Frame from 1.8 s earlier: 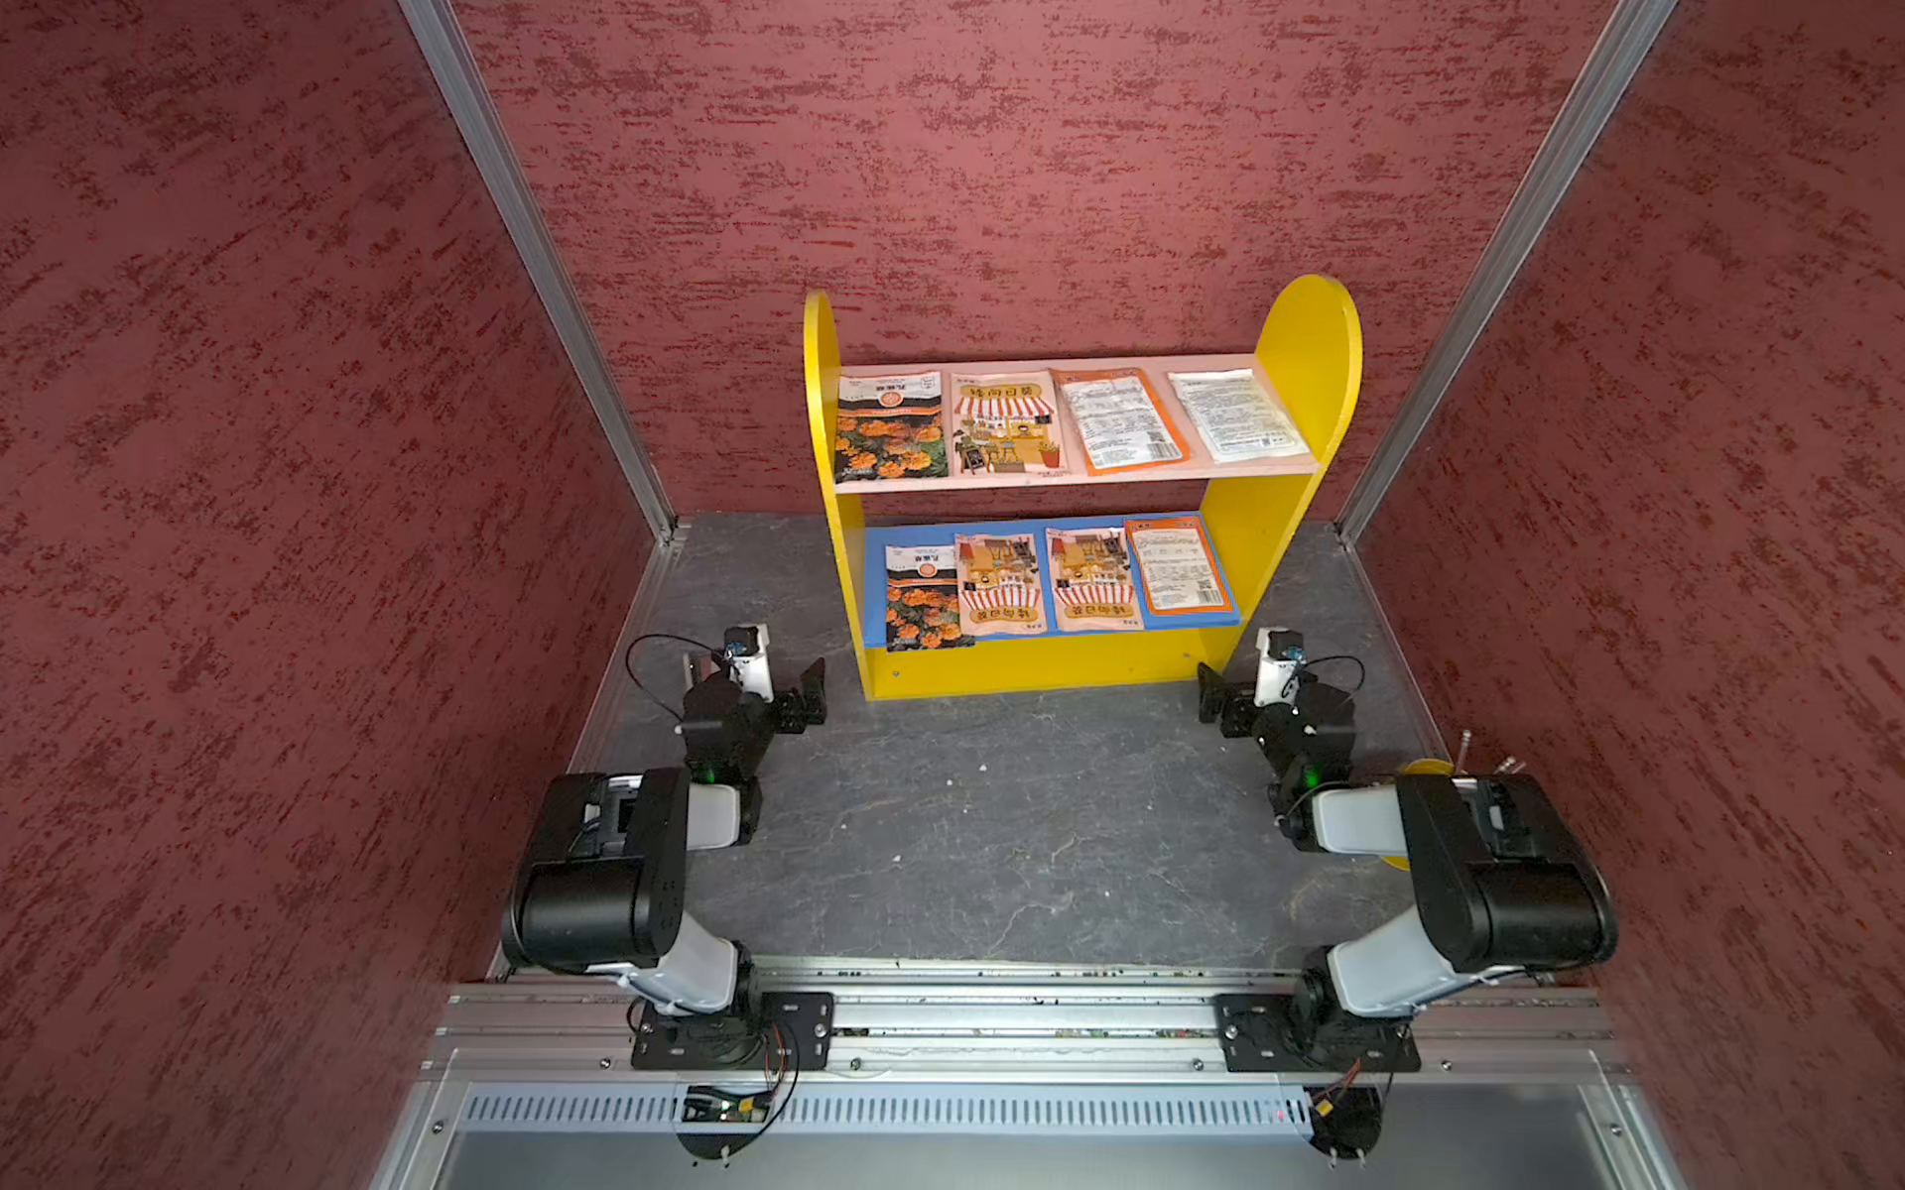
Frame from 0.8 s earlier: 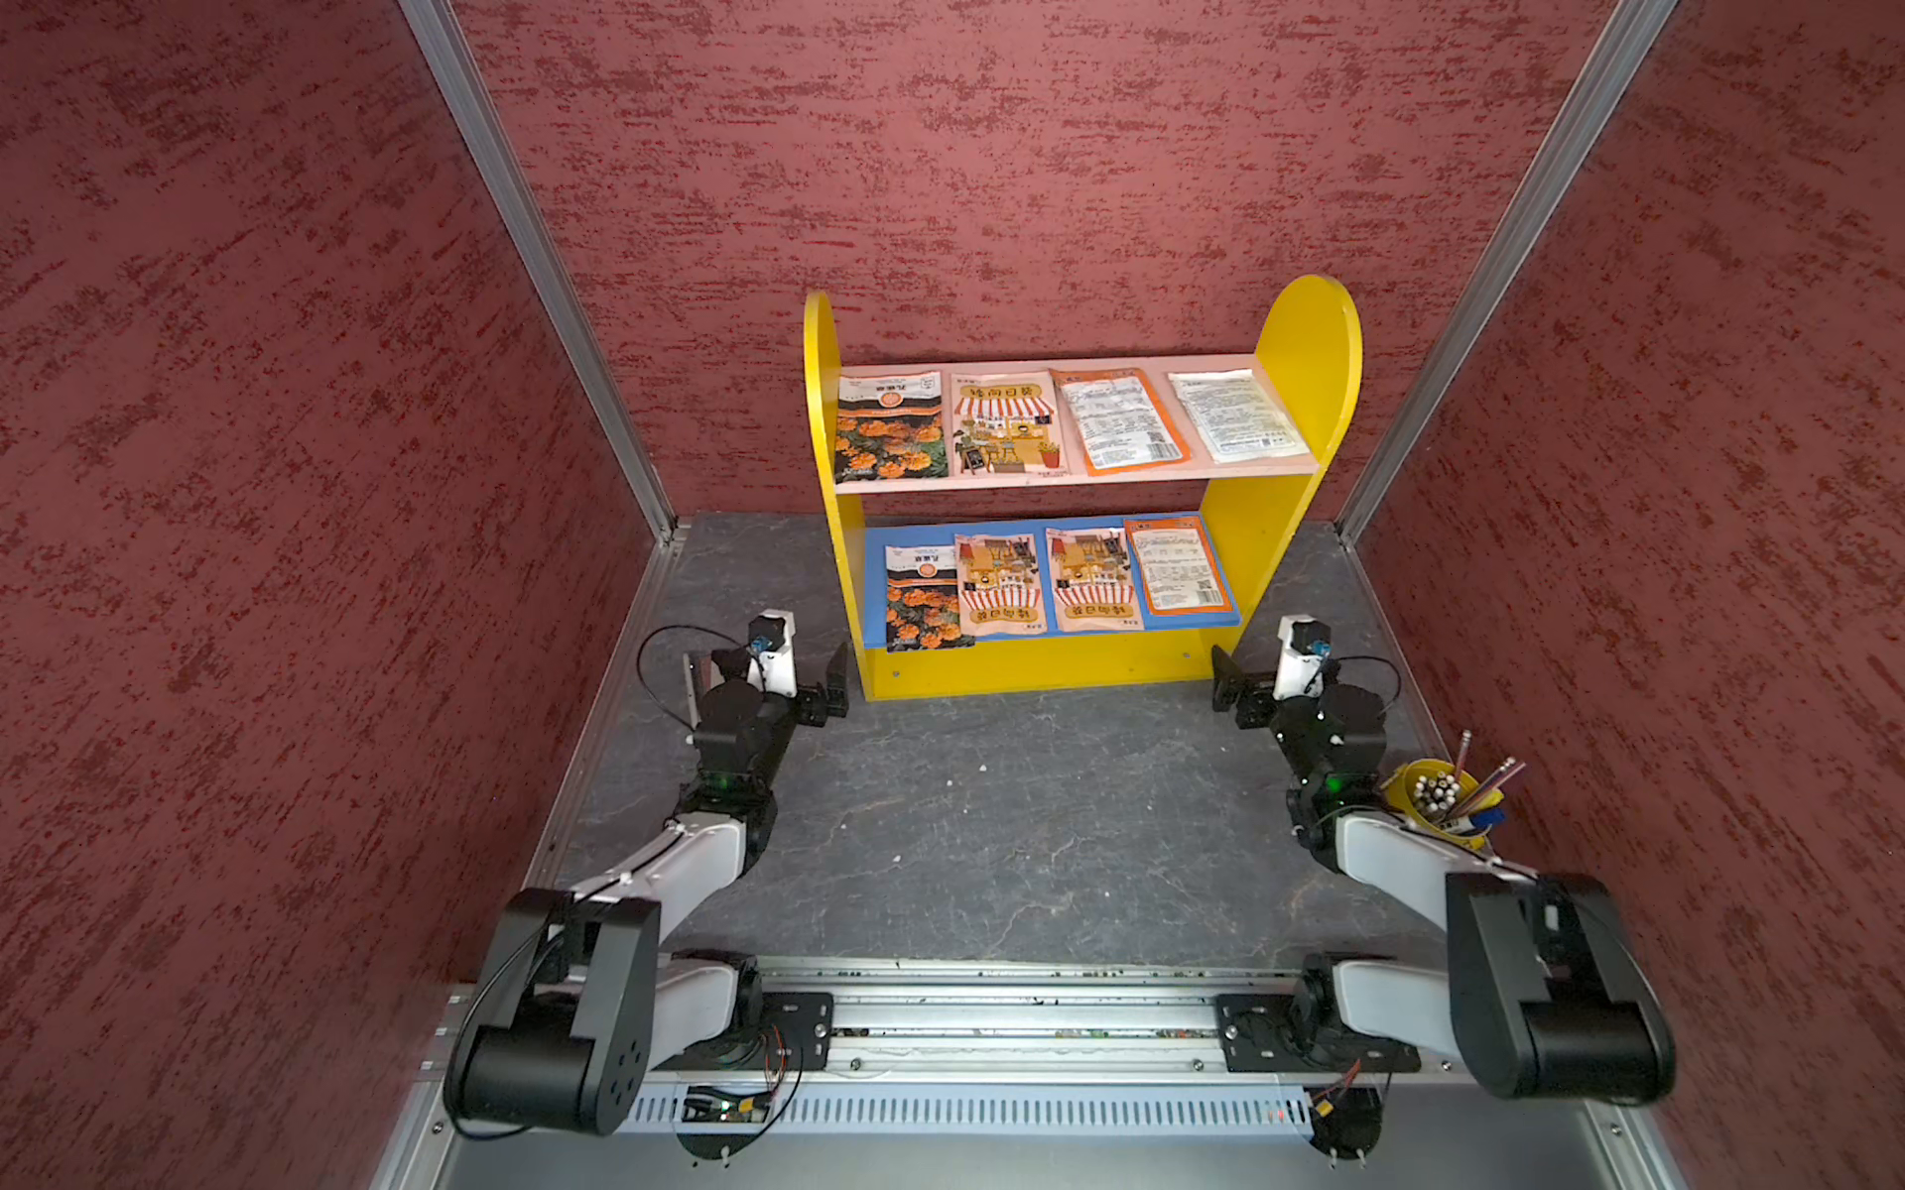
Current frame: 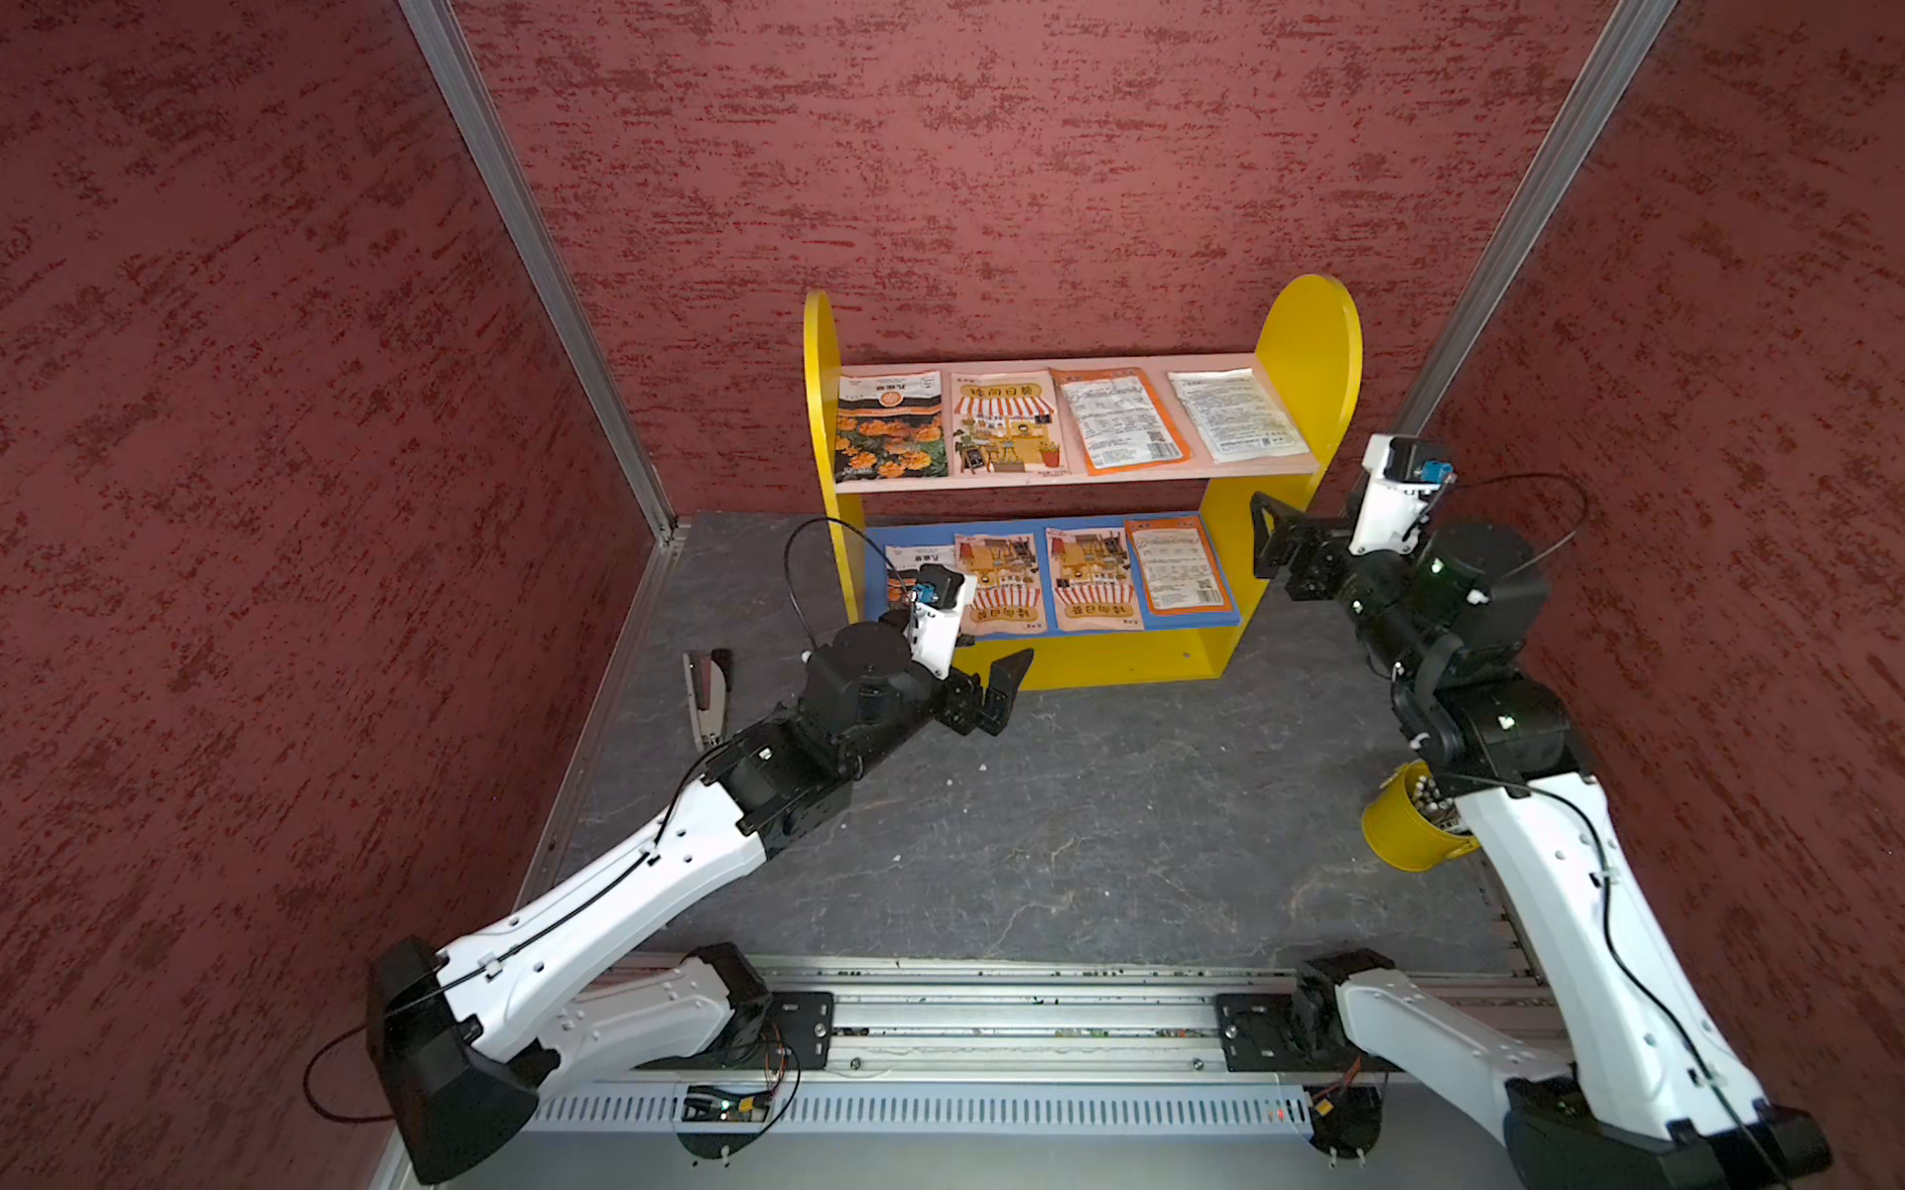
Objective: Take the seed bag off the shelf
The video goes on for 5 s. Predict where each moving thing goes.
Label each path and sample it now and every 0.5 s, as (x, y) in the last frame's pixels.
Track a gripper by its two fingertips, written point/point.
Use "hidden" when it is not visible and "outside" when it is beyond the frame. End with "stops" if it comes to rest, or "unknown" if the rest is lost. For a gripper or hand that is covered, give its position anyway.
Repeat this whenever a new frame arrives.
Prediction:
white seed bag with printed text: (1238, 414) (1238, 414) (1238, 414) (1245, 425) (1247, 430) (1247, 431) (1247, 431) (1247, 431) (1253, 433) (1262, 436) (1272, 437)
robot's left gripper: (953, 616)/(1029, 654) (999, 660)/(1071, 701) (1003, 670)/(1075, 712) (1000, 671)/(1073, 712) (995, 677)/(1067, 717) (975, 664)/(1052, 698) (959, 669)/(1036, 705) (957, 676)/(1034, 714) (963, 678)/(1038, 716) (984, 669)/(1058, 708) (1056, 590)/(1109, 615)
robot's right gripper: (1254, 499)/(1344, 498) (1204, 406)/(1292, 396) (1184, 410)/(1261, 401) (1201, 427)/(1265, 423) (1211, 439)/(1288, 436) (1280, 448)/(1360, 464) (1268, 489)/(1308, 526) (1274, 452)/(1296, 485) (1290, 456)/(1298, 470) (1300, 454)/(1301, 455) (1320, 468)/(1321, 468)

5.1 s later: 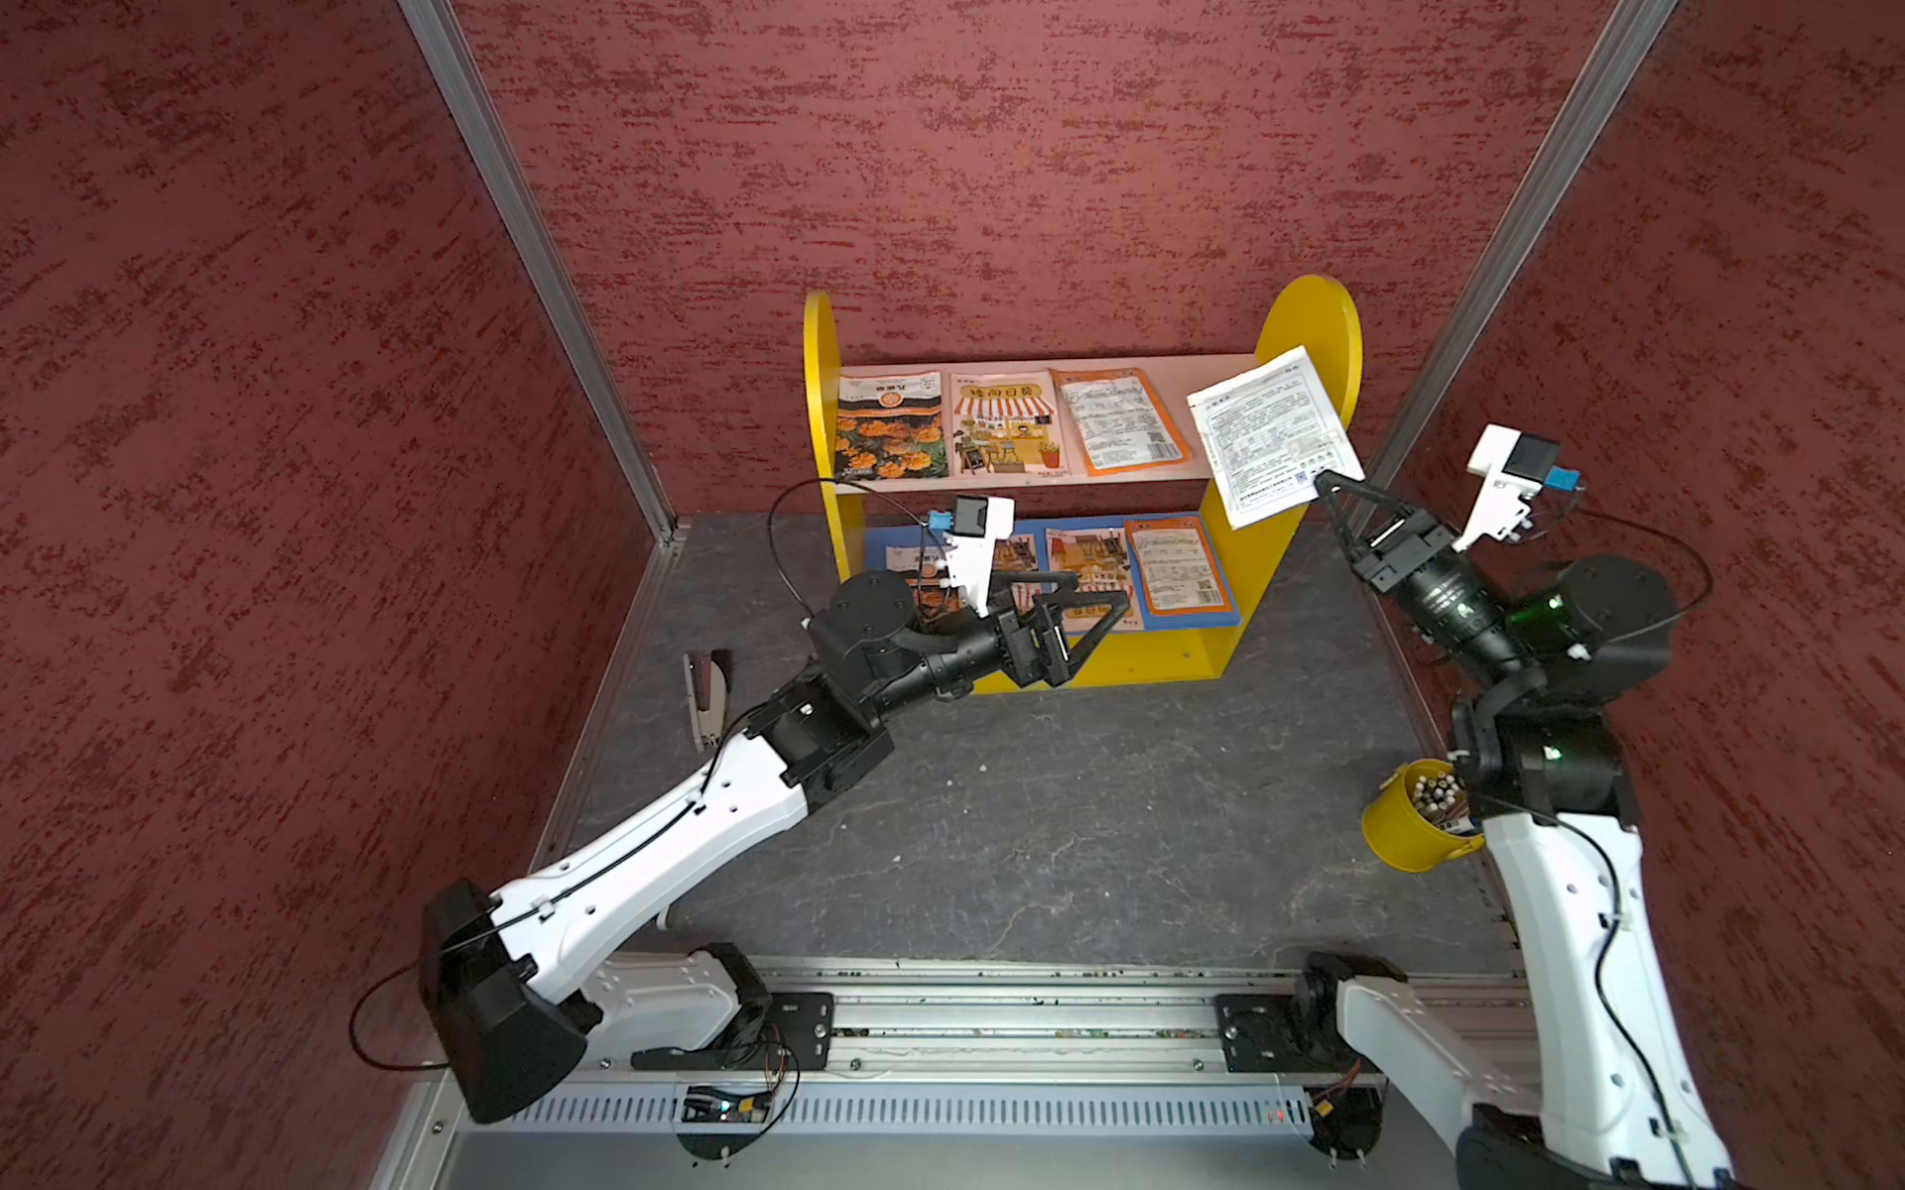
white seed bag with printed text: (1274, 437) (1265, 473) (1254, 491) (1238, 491) (1143, 538) (1149, 589) (1146, 595) (1073, 654) (985, 716) (925, 746) (891, 754)
robot's left gripper: (1075, 577)/(1124, 598) (1147, 509)/(1174, 516) (1197, 504)/(1205, 505) (1202, 503)/(1202, 504) (1110, 549)/(1110, 549) (1114, 593)/(1114, 594) (1112, 598)/(1113, 599) (1000, 581)/(1036, 593) (889, 665)/(951, 678) (862, 683)/(928, 696) (860, 700)/(925, 711)
robot's right gripper: (1326, 475)/(1326, 476) (1332, 530)/(1332, 530) (1317, 543)/(1317, 543) (1302, 547)/(1302, 545) (1269, 553)/(1272, 539) (1219, 574)/(1214, 558) (1185, 589)/(1185, 588) (1116, 638)/(1117, 638) (1000, 710)/(1001, 711) (931, 746)/(932, 747) (906, 738)/(907, 739)

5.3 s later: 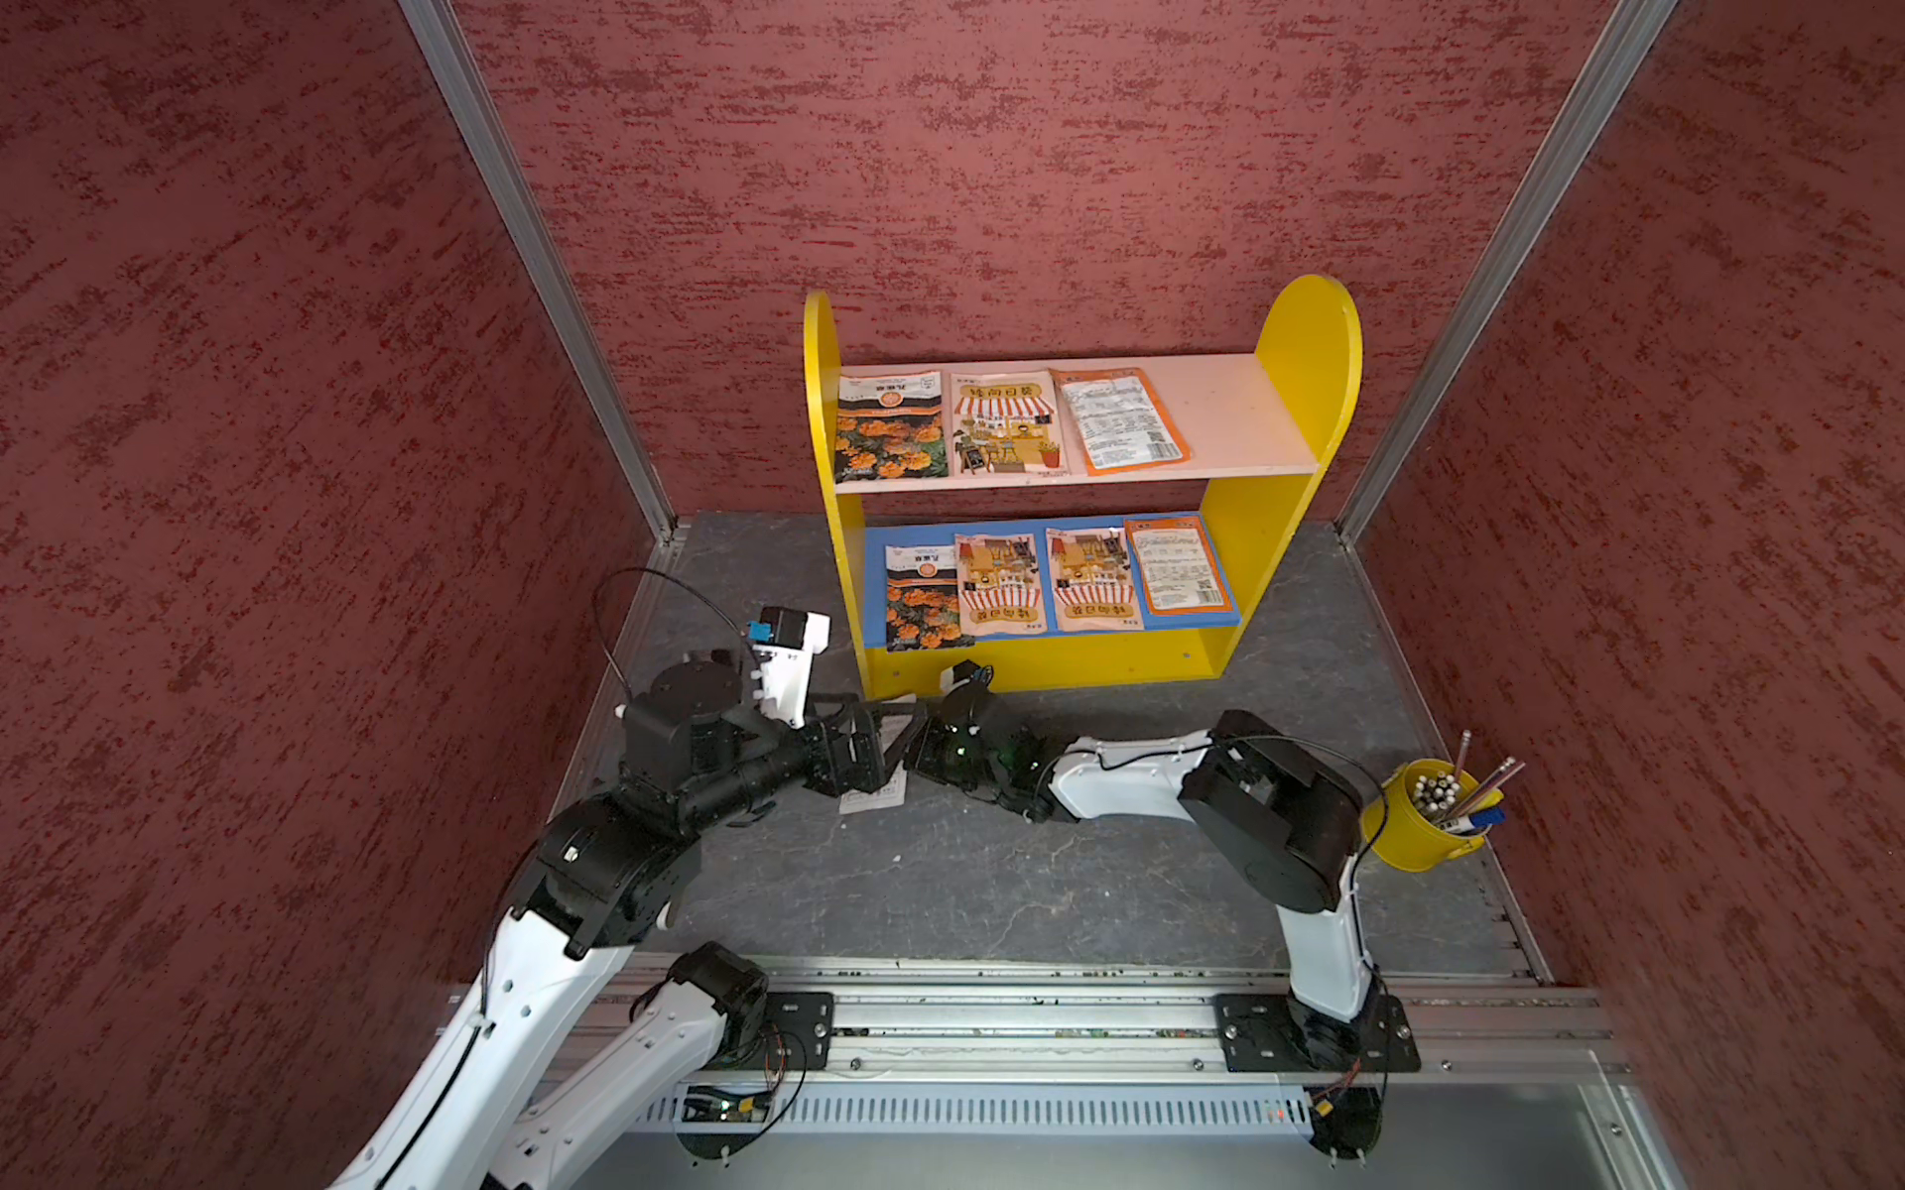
white seed bag with printed text: (875, 756) (850, 756) (836, 763) stops
robot's left gripper: (860, 700)/(924, 712) (861, 702)/(925, 714) (861, 704)/(926, 715) (860, 704)/(925, 715) (868, 693)/(931, 707) (903, 682)/(963, 702) (933, 690)/(994, 719) stops
robot's right gripper: (898, 744)/(899, 744) (866, 741)/(867, 742) (853, 749)/(860, 752) (862, 745)/(898, 756) (901, 694)/(966, 678) (1020, 545)/(1105, 508) (1050, 442)/(1119, 419) (1086, 434)/(1137, 422) (1104, 458)/(1151, 447) (1124, 444)/(1189, 435) (1247, 458)/(1293, 480)

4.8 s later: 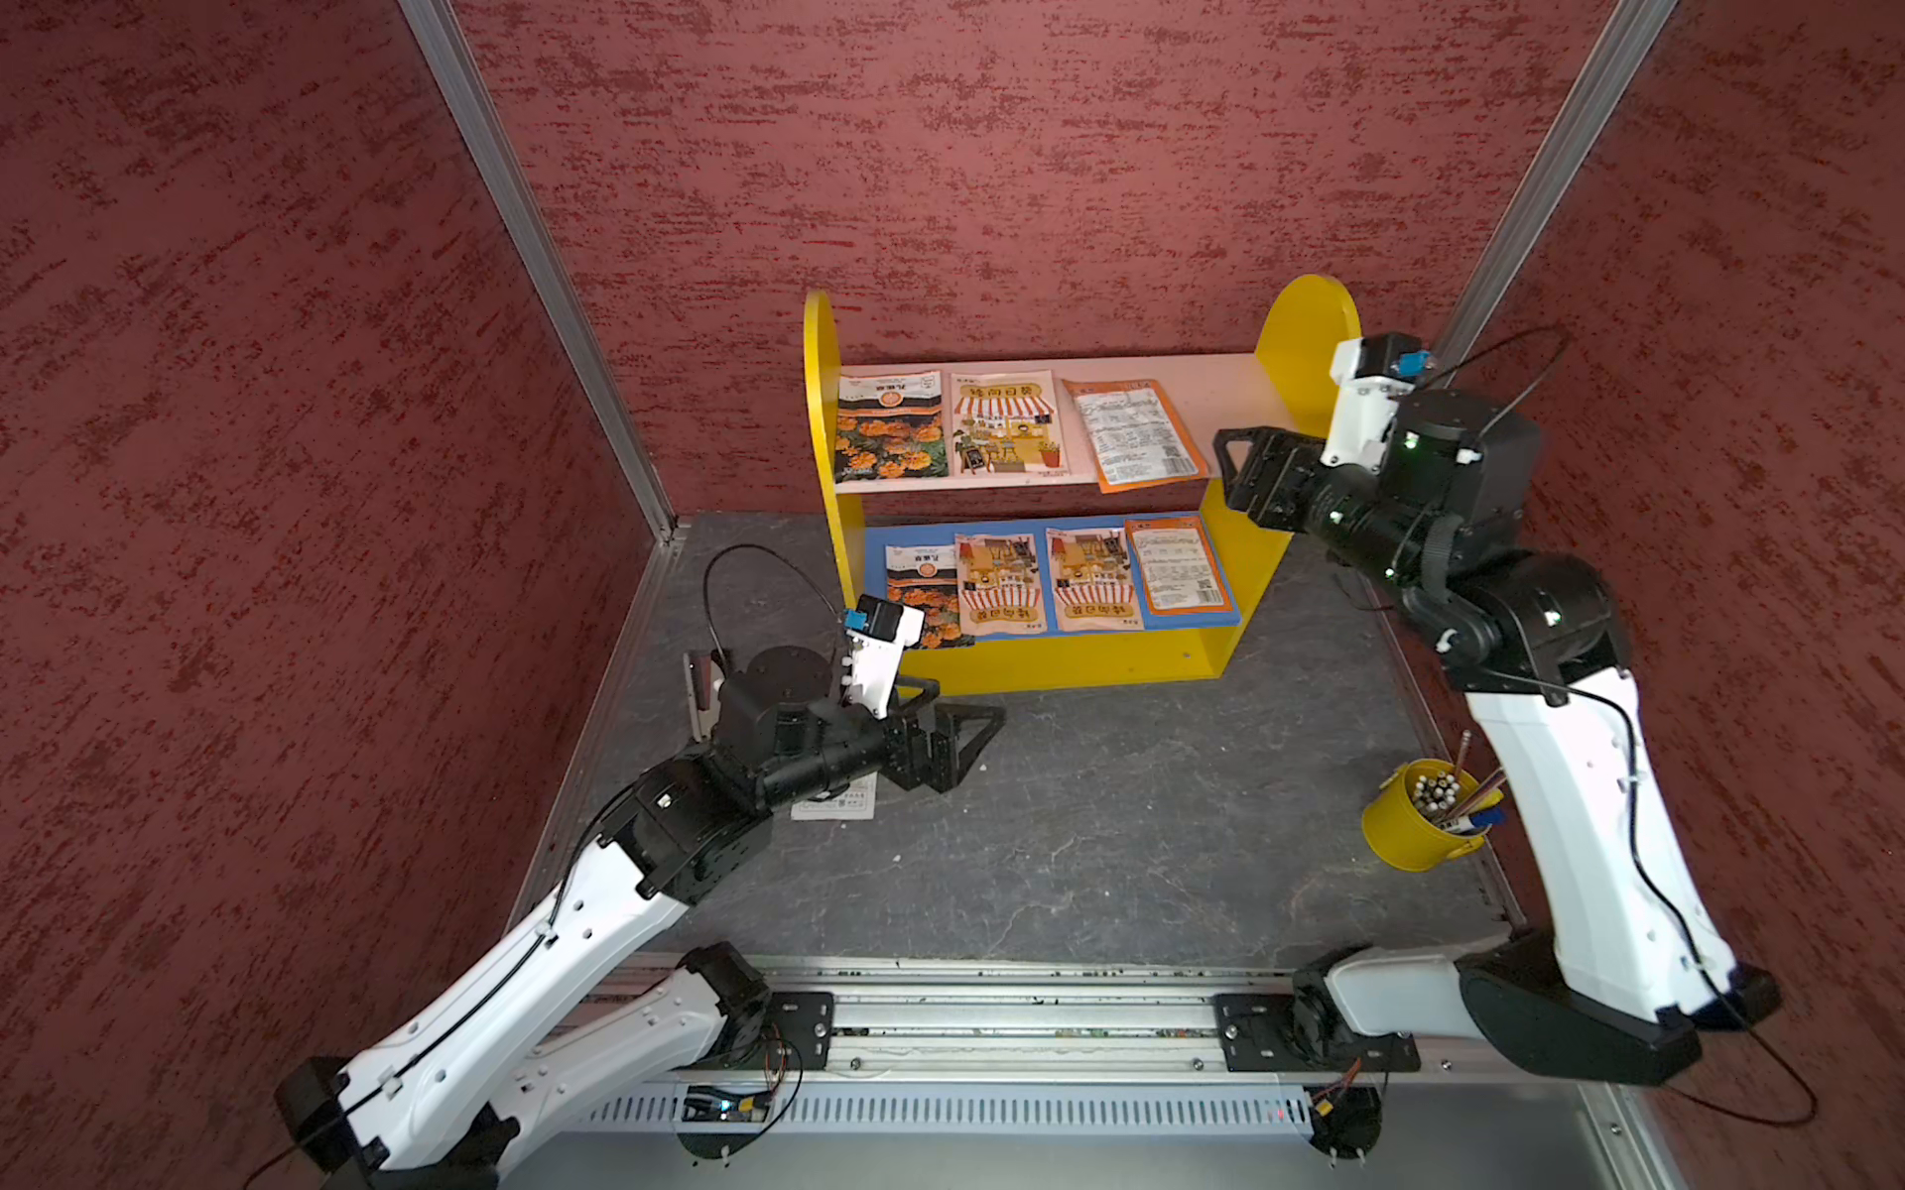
orange-bordered seed bag: (1134, 434) (1134, 434) (1131, 431) (1128, 411) (1155, 419) (1152, 461) (1116, 509) (1100, 514) (1056, 559) (1076, 597) (1068, 621)
robot's left gripper: (940, 687)/(1003, 717) (941, 686)/(1003, 715) (938, 690)/(1000, 718) (942, 685)/(1003, 713) (1025, 623)/(1070, 644) (1074, 540)/(1111, 559) (1096, 525)/(1121, 533) (1100, 532)/(1101, 533) (1054, 589)/(1054, 590) (1073, 618)/(1073, 619) (1034, 606)/(1063, 631)
robot's right gripper: (1221, 438)/(1283, 450) (1191, 478)/(1218, 505) (1173, 456)/(1187, 476) (1187, 460)/(1188, 460) (1211, 466)/(1212, 467) (1216, 523)/(1216, 523) (1189, 566)/(1189, 567) (1175, 578)/(1180, 583) (1161, 583)/(1169, 571) (1116, 608)/(1117, 603) (1106, 621)/(1106, 621)

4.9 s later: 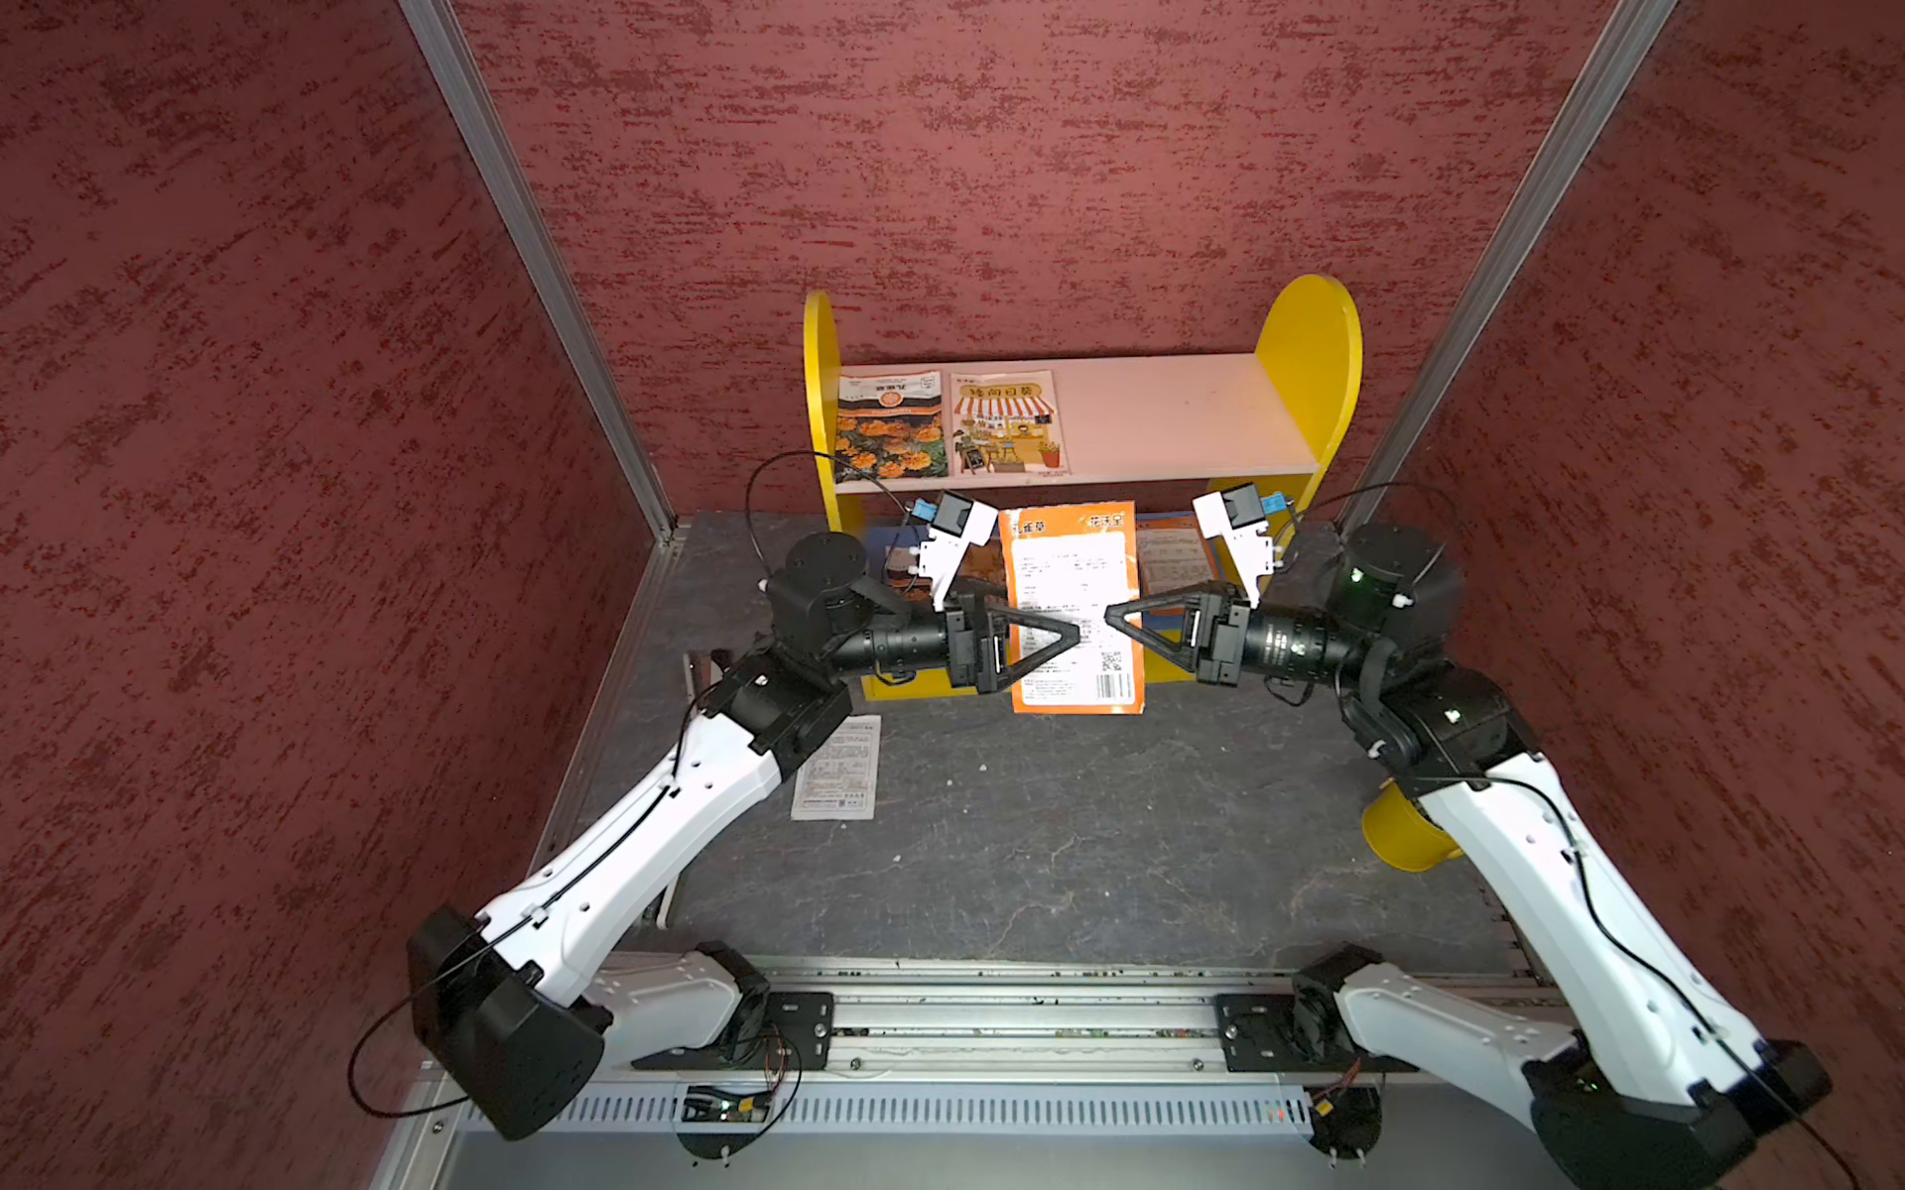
orange-bordered seed bag: (1072, 607) (1034, 699) (983, 743) (963, 751) (943, 759) stops
robot's left gripper: (1048, 607)/(1074, 633) (926, 644)/(977, 677) (890, 701)/(948, 727) (887, 707)/(945, 730) (889, 709)/(947, 732) (888, 710)/(947, 732) (886, 709)/(945, 731) (904, 690)/(964, 710) (962, 522)/(1043, 544) (1019, 419)/(1121, 440) (968, 395)/(1064, 407)
robot's right gripper: (1108, 614)/(1108, 613) (1060, 716)/(1061, 716) (992, 745)/(993, 745) (949, 740)/(950, 740) (949, 752)/(951, 753) (958, 762)/(972, 765) (984, 729)/(1018, 731) (1024, 675)/(1087, 653) (1084, 678)/(1150, 645) (1124, 678)/(1195, 647) (1121, 675)/(1193, 647)

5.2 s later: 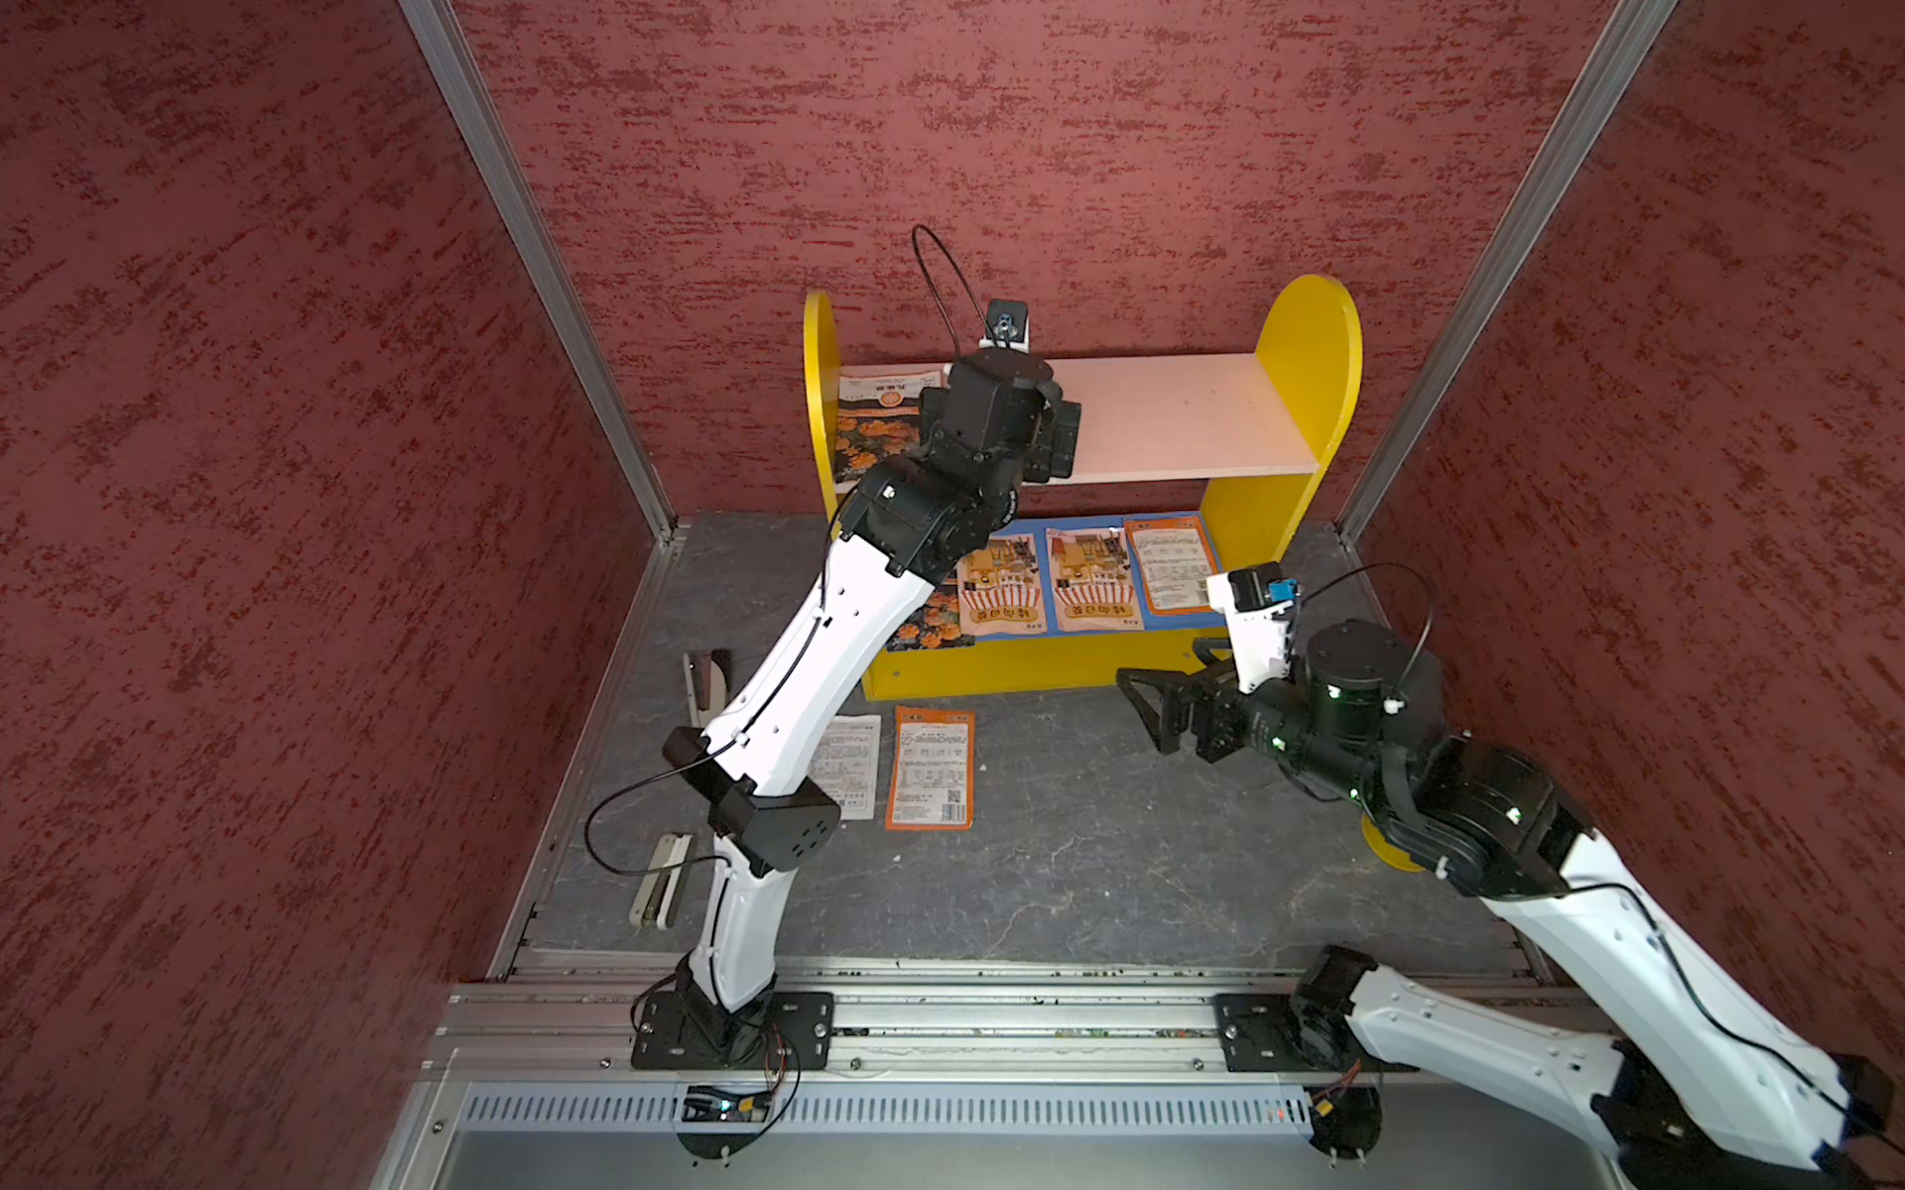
seed bag with striped awning picture: hidden (1012, 431) (1021, 444) (1024, 449) (1024, 449) (1024, 449) (1024, 446) (1033, 476) (1048, 529) (1063, 583) (1063, 580)
robot's left gripper: (959, 395)/(1054, 406) (985, 419)/(1074, 435) (1002, 438)/(1092, 453) (1013, 438)/(1105, 455) (1004, 412)/(1101, 443) (916, 595)/(993, 652) (907, 672)/(980, 704) (895, 687)/(967, 720) (947, 645)/(1002, 666) (1021, 605)/(1044, 618) (1030, 602)/(1031, 603)
robot's right gripper: (1121, 675)/(1194, 647) (1124, 674)/(1197, 646) (1126, 676)/(1200, 649) (1121, 661)/(1194, 638) (1085, 588)/(1145, 600) (1097, 494)/(1124, 523) (1062, 479)/(1075, 500) (1069, 479)/(1070, 480) (1138, 547)/(1139, 548) (1124, 629)/(1124, 630) (1118, 642)/(1123, 641)

